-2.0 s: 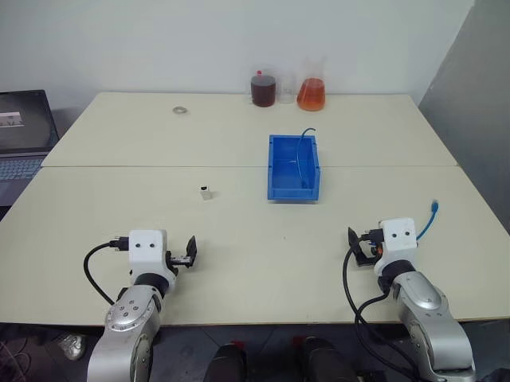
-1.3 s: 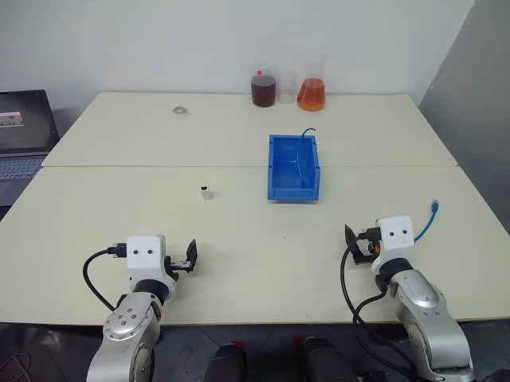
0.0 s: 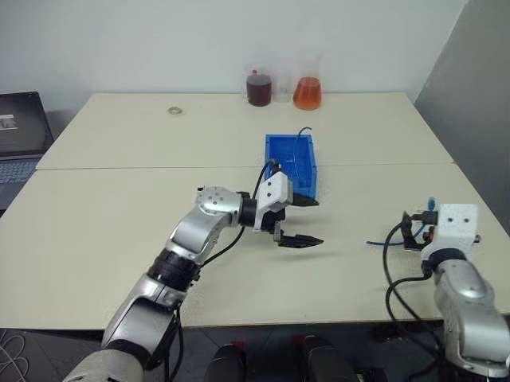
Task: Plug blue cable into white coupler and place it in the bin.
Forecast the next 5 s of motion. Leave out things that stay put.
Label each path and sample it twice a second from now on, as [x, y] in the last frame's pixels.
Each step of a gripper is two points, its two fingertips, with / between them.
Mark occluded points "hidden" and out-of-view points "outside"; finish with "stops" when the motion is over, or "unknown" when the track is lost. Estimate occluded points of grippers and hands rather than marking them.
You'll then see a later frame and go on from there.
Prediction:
blue ethernet cable: [412, 233] [412, 233] [411, 232] [400, 234] [349, 240] [299, 245] [289, 246] stops
left gripper: [320, 204]/[324, 241] [318, 206]/[323, 244] [316, 209]/[322, 246] [304, 214]/[313, 250] [257, 232]/[276, 261] [210, 250]/[240, 273] [208, 244]/[232, 269] [220, 226]/[230, 258] [233, 231]/[237, 258] [238, 236]/[239, 257] [241, 245]/[241, 251]
right gripper: [405, 212]/[451, 210] [410, 213]/[440, 211] [415, 214]/[430, 212] [400, 216]/[406, 214] [339, 228]/[342, 224] [277, 240]/[278, 234] [278, 252]/[280, 231] [299, 266]/[304, 231] [301, 261]/[310, 226] [304, 255]/[316, 223] [305, 254]/[321, 223]

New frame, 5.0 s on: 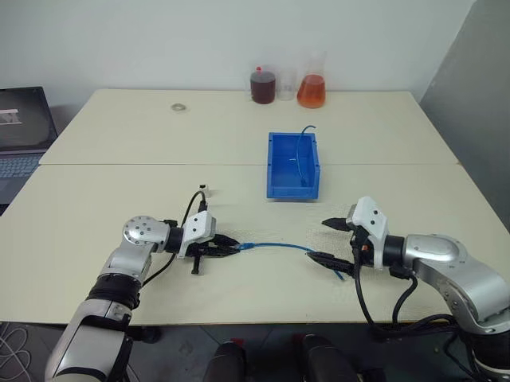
blue ethernet cable: [291, 249] [288, 234] [340, 135] [376, 115] [382, 115] [375, 124] [378, 121] [379, 119] [381, 120] [379, 121] [375, 124]
left gripper: [241, 245]/[241, 251] [240, 235]/[240, 240] [273, 171]/[276, 174] [288, 164]/[290, 166] [293, 166]/[295, 169] [289, 173]/[290, 175] [290, 175]/[291, 177] [277, 183]/[280, 186] [255, 195]/[259, 201] [223, 200]/[238, 211] [208, 195]/[233, 200]
right gripper: [305, 254]/[321, 223] [306, 253]/[321, 223] [297, 210]/[316, 192] [303, 148]/[310, 146] [296, 163]/[304, 160] [301, 166]/[307, 163] [293, 170]/[299, 166] [293, 170]/[296, 168] [294, 172]/[297, 169] [293, 175]/[295, 173] [292, 176]/[294, 174]

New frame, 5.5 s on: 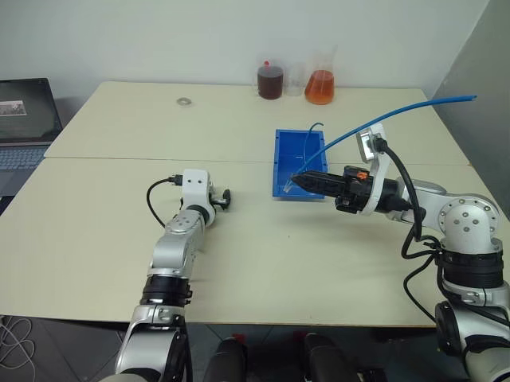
blue ethernet cable: [371, 126] [371, 126] [371, 126] [371, 126] [360, 139] [350, 152] [322, 187] [305, 207] [303, 221] [303, 228] [302, 237]
left gripper: [194, 190]/[228, 189] [194, 189]/[226, 188] [200, 193]/[210, 193] [194, 192]/[205, 192] [224, 217]/[230, 223] [254, 242]/[255, 255] [260, 246]/[261, 260] [261, 246]/[262, 260] [262, 248]/[263, 261] stops
right gripper: [291, 177]/[293, 175] [292, 177]/[294, 174] [292, 177]/[295, 174] [293, 177]/[296, 174] [289, 191]/[291, 188] [285, 205]/[286, 202] [265, 230]/[267, 226] [253, 239]/[255, 234] [256, 248]/[257, 242] [256, 250]/[257, 244] [255, 253]/[255, 247]

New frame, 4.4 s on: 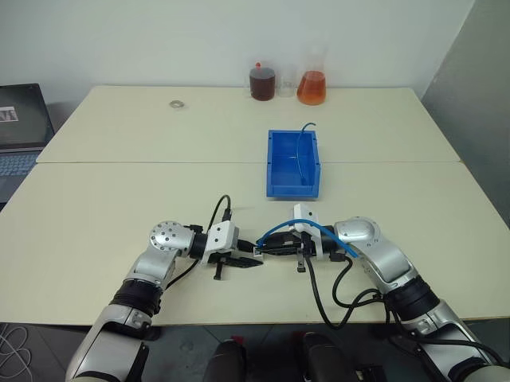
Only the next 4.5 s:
blue ethernet cable: [303, 225] [303, 238] [300, 236] [299, 240] [297, 243] [299, 230] [324, 143] [306, 117] [304, 122] [302, 130]
white coupler: [258, 254] [258, 255] [257, 255] [256, 256] [255, 258] [260, 261] [274, 198] [280, 165] [282, 172] [284, 176]
left gripper: [262, 250]/[264, 263] [262, 251]/[264, 263] [260, 251]/[261, 264] [259, 252]/[261, 266] [258, 254]/[261, 267] [248, 241]/[249, 274] [241, 221]/[255, 252] [237, 203]/[263, 224] stops
right gripper: [256, 249]/[257, 243] [255, 253]/[256, 247] [253, 253]/[254, 247] [252, 255]/[253, 248] [251, 256]/[253, 250] [257, 254]/[259, 248] [276, 187]/[278, 183] [280, 152]/[283, 148] [274, 149]/[278, 146] [272, 146]/[277, 142]

